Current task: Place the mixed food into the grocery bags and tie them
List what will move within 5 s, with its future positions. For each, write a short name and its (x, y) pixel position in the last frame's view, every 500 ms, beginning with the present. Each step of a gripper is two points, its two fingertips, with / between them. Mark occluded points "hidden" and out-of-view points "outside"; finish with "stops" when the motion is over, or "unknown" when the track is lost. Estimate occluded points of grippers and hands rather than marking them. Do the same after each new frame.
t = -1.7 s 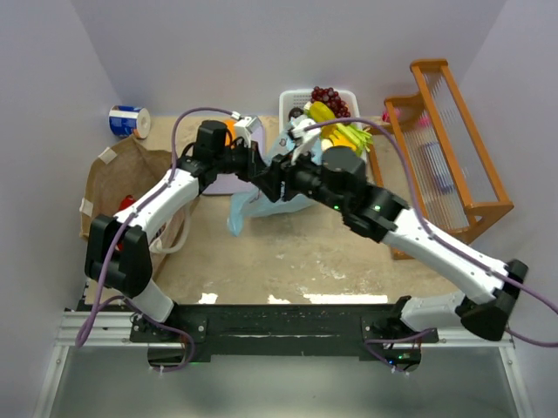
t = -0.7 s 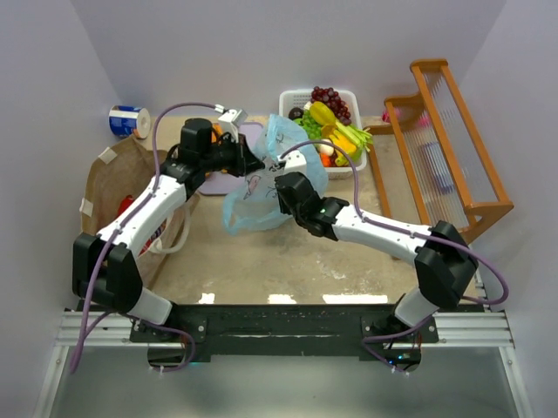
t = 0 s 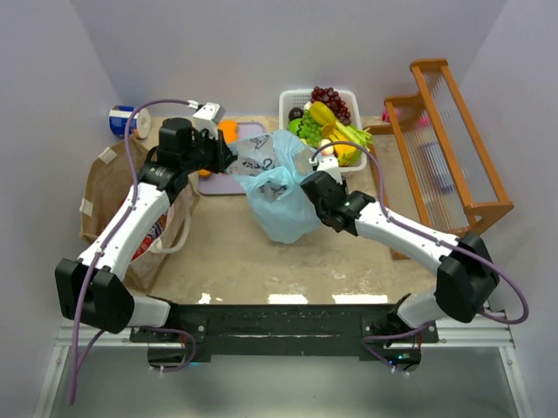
light blue plastic bag: (277, 181) (268, 192) (262, 199) (262, 199) (262, 199) (263, 199) (264, 199) (265, 199) (264, 199) (266, 194) (269, 189)
yellow starfruit: (322, 113) hidden hidden hidden hidden hidden hidden (321, 100) (274, 156) hidden hidden
robot's left gripper: (236, 156)/(236, 156) (236, 177)/(236, 177) (232, 177)/(232, 177) (233, 178)/(233, 178) stops
robot's right gripper: (327, 205)/(341, 202) (284, 212)/(310, 198) (288, 128)/(320, 119) (302, 131)/(327, 122) (310, 119)/(333, 109) (318, 119)/(330, 112) (319, 119)/(332, 112) (317, 115)/(332, 109) (265, 160)/(278, 146) (262, 211)/(274, 199) (295, 213)/(309, 203)

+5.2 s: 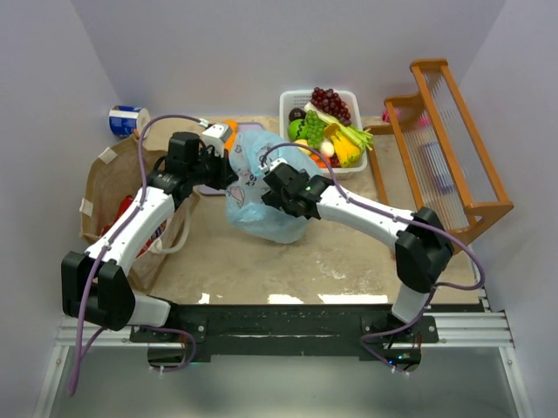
yellow banana bunch: (342, 145) (342, 145) hidden hidden (342, 145) (342, 145) (342, 145) (341, 144) (340, 142) (337, 132) (327, 108)
robot's right gripper: (286, 216)/(309, 200) (276, 171)/(306, 153) (315, 140)/(342, 127) (319, 140)/(341, 126) (339, 131)/(340, 130) (334, 108)/(338, 106) (341, 153)/(361, 147) (339, 159)/(358, 159) (344, 160)/(355, 162) (351, 158)/(354, 159) (343, 133)/(348, 132)

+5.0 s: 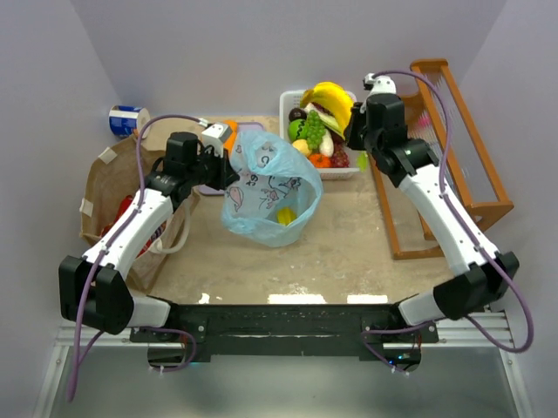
light blue plastic bag: (270, 189) (267, 189) (262, 191) (269, 183) (275, 180) (279, 184) (280, 184) (280, 185) (281, 185) stops
yellow banana bunch: (331, 104) (251, 181) (257, 191) (286, 198) (297, 197) (301, 201) (301, 201) (301, 202) (302, 202) (302, 203) (302, 207)
robot's right gripper: (347, 131)/(352, 132) (276, 195)/(279, 193) (283, 207)/(286, 206) (314, 212)/(318, 211) (325, 211)/(331, 209) (290, 189)/(317, 177) (305, 119)/(332, 107) (318, 137)/(334, 121) (327, 135)/(339, 121) (334, 133)/(342, 124) (335, 130)/(337, 127)

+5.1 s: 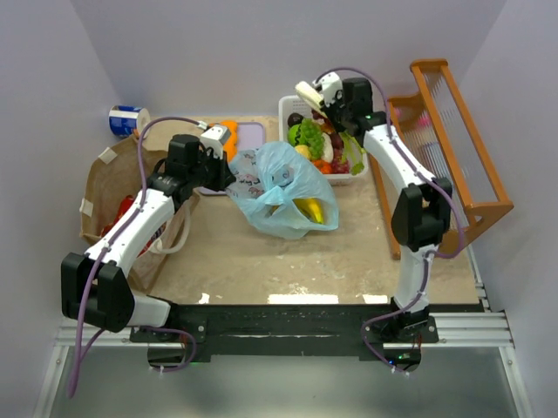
light blue plastic bag: (282, 191) (283, 192) (279, 192) (281, 192) (282, 194) (283, 196) (286, 194) (286, 188) (280, 185) (275, 187) (268, 190)
yellow banana bunch: (303, 208) (303, 209) (303, 209) (303, 209) (303, 209) (303, 210) (300, 211) (295, 213) (295, 213) hidden (291, 206)
celery stalk: (332, 121) (323, 123) (326, 174) (330, 213) (333, 228) (335, 243) (324, 228) (305, 200) (291, 200) (277, 198) (274, 192)
robot's left gripper: (235, 178)/(235, 178) (237, 178)/(239, 179) (207, 153)/(231, 164) (267, 198)/(280, 224) (266, 206)/(278, 228) (275, 225)/(275, 225) (285, 241)/(285, 241) (294, 257)/(294, 257) (303, 248)/(303, 248) (294, 235)/(294, 235) (264, 207)/(264, 207)
robot's right gripper: (332, 120)/(335, 117) (319, 123)/(322, 121) (319, 173)/(322, 172) (323, 210)/(325, 210) (326, 229)/(328, 228) (326, 242)/(328, 242) (315, 230)/(318, 231) (298, 190)/(300, 192) (281, 191)/(284, 193) (271, 198)/(283, 205) (271, 198)/(295, 199)

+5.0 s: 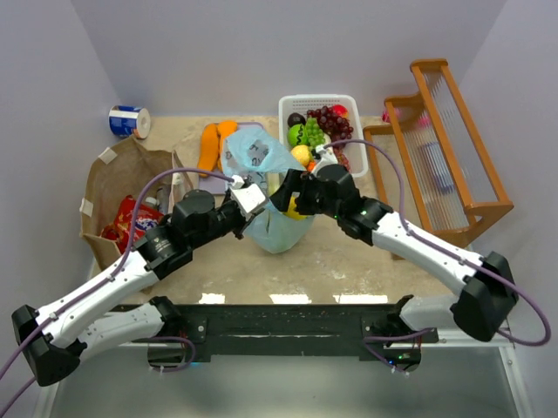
green grape bunch: (314, 136) (314, 136) (314, 136) (314, 132) (308, 115) (273, 140) (270, 179) (258, 219) stops
robot's left gripper: (264, 207)/(264, 207) (247, 201)/(247, 201) (243, 198)/(243, 198) (249, 201)/(249, 201) (252, 203)/(252, 203) (253, 203)/(253, 203) stops
robot's right gripper: (271, 198)/(295, 199) (302, 131)/(330, 133) (299, 144)/(324, 143) (313, 139)/(316, 139) (318, 108)/(320, 108) (274, 151)/(275, 151) (274, 200)/(275, 199) (270, 195)/(288, 175) (306, 147)/(332, 142) (309, 172)/(334, 166) (312, 174)/(330, 169)

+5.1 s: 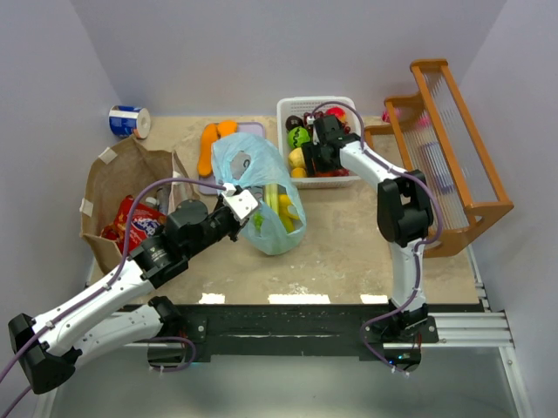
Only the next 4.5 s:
light blue plastic bag: (262, 192) (262, 192) (262, 192) (261, 192) (260, 192) (259, 192) (255, 187) (249, 179) (272, 209) (269, 213)
celery stalk: (271, 198) (271, 198) (271, 198) (271, 198) (271, 199) (271, 199) (260, 197) (243, 194) (266, 244) (262, 246)
small orange pumpkin: (322, 169) (303, 165) (259, 167) (260, 200) (253, 225) (251, 229) hidden hidden hidden hidden
robot's left gripper: (255, 206)/(255, 206) (254, 205)/(254, 205) (251, 203)/(251, 203) (250, 203)/(250, 203) (243, 202)/(243, 202) (240, 201)/(240, 201) (237, 198)/(237, 198) (212, 132)/(212, 132) (217, 141)/(217, 141) (232, 141)/(232, 141)
robot's right gripper: (312, 174)/(330, 169) (307, 139)/(327, 134) (257, 178)/(273, 165) (255, 209)/(273, 192) (252, 181)/(269, 160) (242, 186)/(250, 157) (247, 160)/(247, 159) (300, 111)/(300, 111) (336, 159)/(336, 159) (316, 171)/(348, 158)

